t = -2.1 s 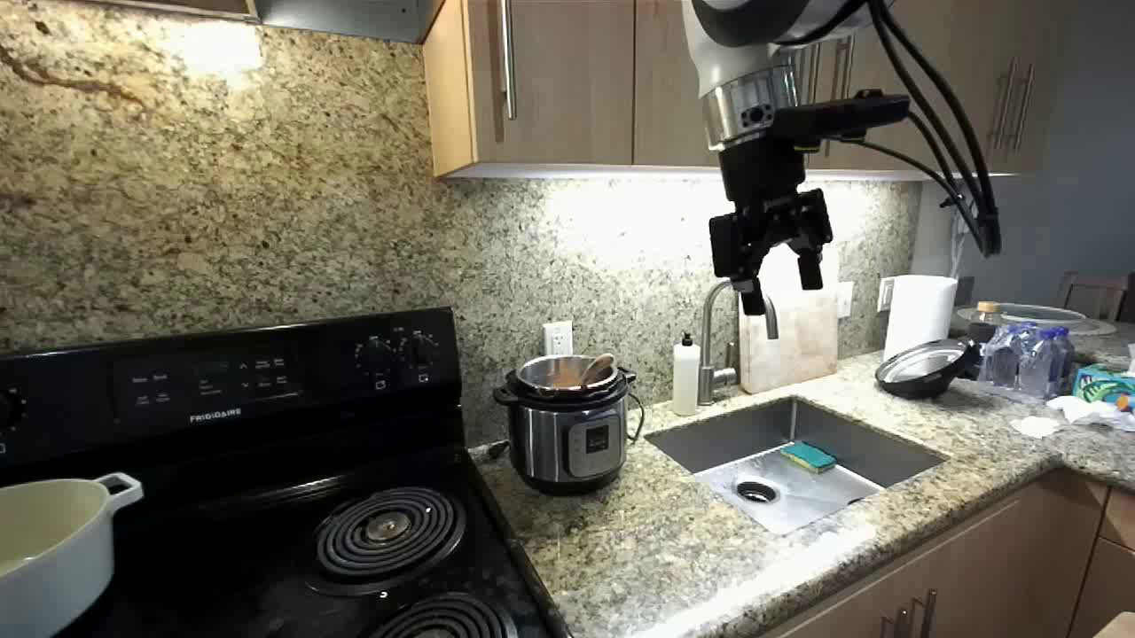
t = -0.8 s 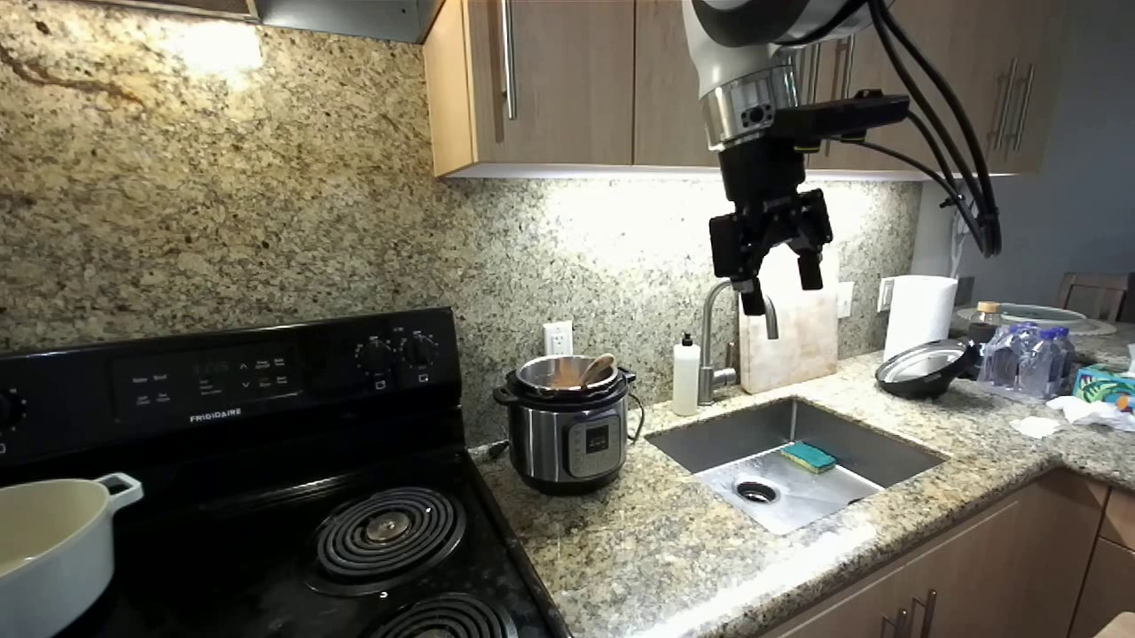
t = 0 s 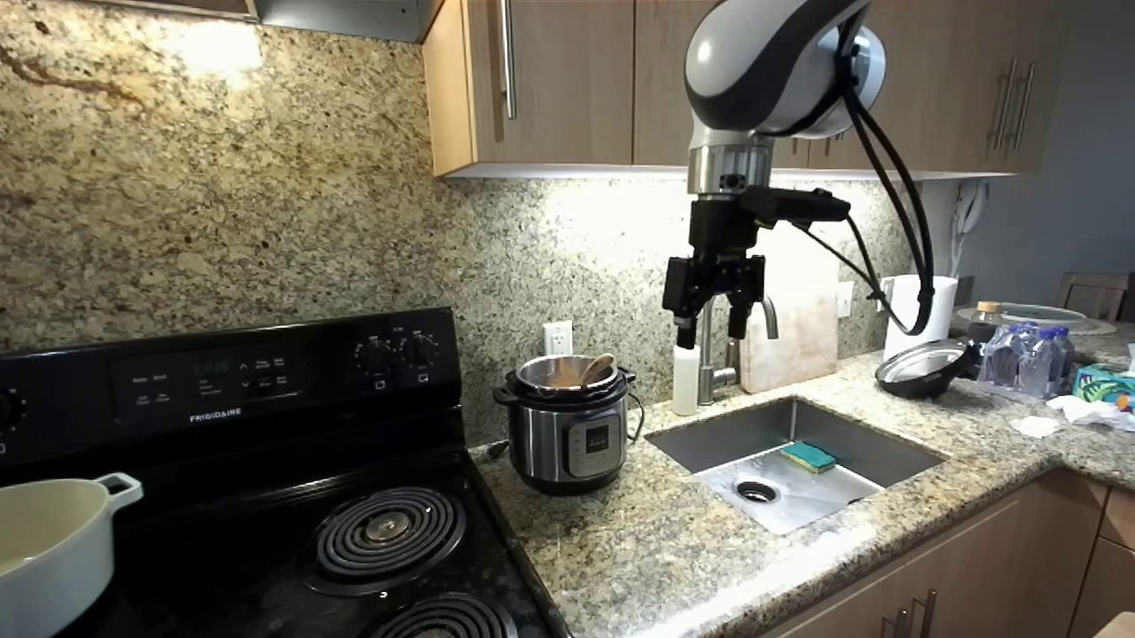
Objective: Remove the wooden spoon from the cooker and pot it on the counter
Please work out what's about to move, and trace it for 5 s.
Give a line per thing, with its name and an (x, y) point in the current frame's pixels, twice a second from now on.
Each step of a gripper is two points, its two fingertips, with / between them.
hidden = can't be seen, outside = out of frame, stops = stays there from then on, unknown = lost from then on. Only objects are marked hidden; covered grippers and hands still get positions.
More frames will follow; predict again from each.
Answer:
wooden spoon: (575, 392) (575, 392) (575, 392) (575, 392) (575, 392) (575, 392) (575, 392) (575, 392) (576, 391) (576, 388) (582, 365)
gripper: (737, 339)/(689, 350) (714, 350)/(670, 357) (664, 350)/(614, 347) (618, 373)/(568, 366) (626, 372)/(579, 368) (629, 372)/(586, 372) (622, 371)/(581, 370) (609, 381)/(579, 380) (596, 377)/(585, 376) (596, 377)/(585, 377) (603, 356)/(593, 355)

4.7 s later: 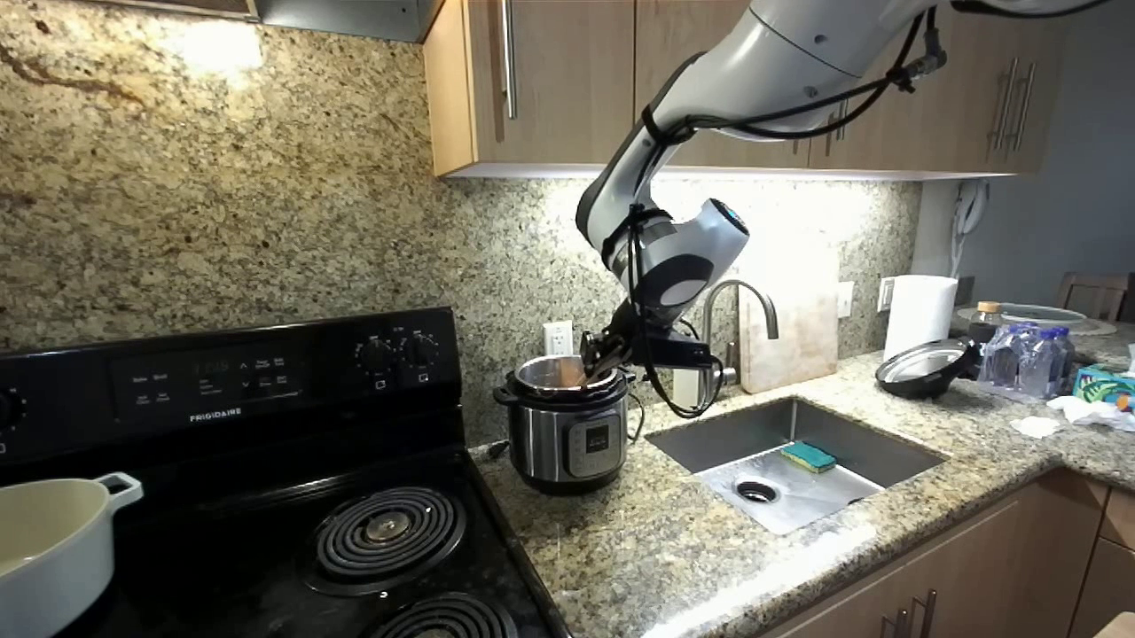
wooden spoon: (576, 386) (584, 354) (597, 335) (618, 345) (617, 369) (623, 404) (672, 445) (708, 480) (698, 512) (679, 507) (656, 504)
gripper: (597, 376)/(586, 375) (608, 341)/(597, 340) (628, 315)/(617, 314) (662, 324)/(653, 323) (675, 338)/(667, 337) (675, 374)/(669, 373) (740, 401)/(738, 399) (773, 437)/(770, 436) (760, 463)/(756, 463) (732, 465)/(725, 465) (708, 466)/(700, 466)

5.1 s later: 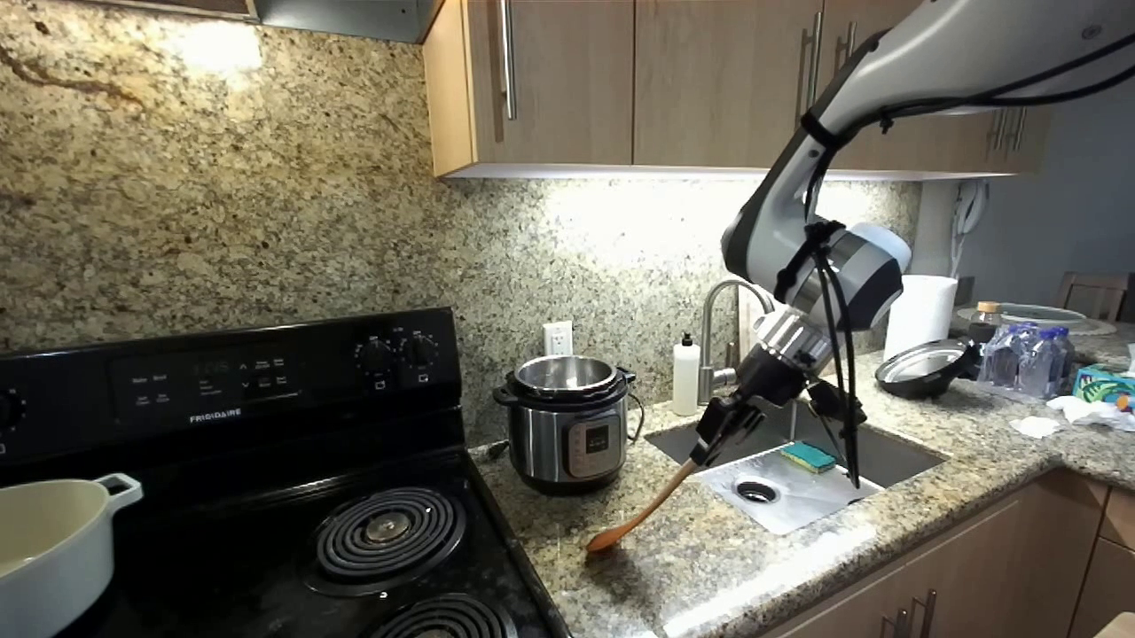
wooden spoon: (653, 503) (630, 500) (607, 496) (620, 517) (633, 537) (642, 552) stops
gripper: (703, 465)/(696, 464) (668, 454)/(660, 454) (657, 480)/(649, 482) (691, 538)/(684, 541) (718, 589)/(713, 594) (717, 587)/(714, 591) (712, 576)/(706, 580) (718, 567)/(701, 578) (722, 552)/(699, 566) (749, 516)/(724, 532) (770, 455)/(739, 478)

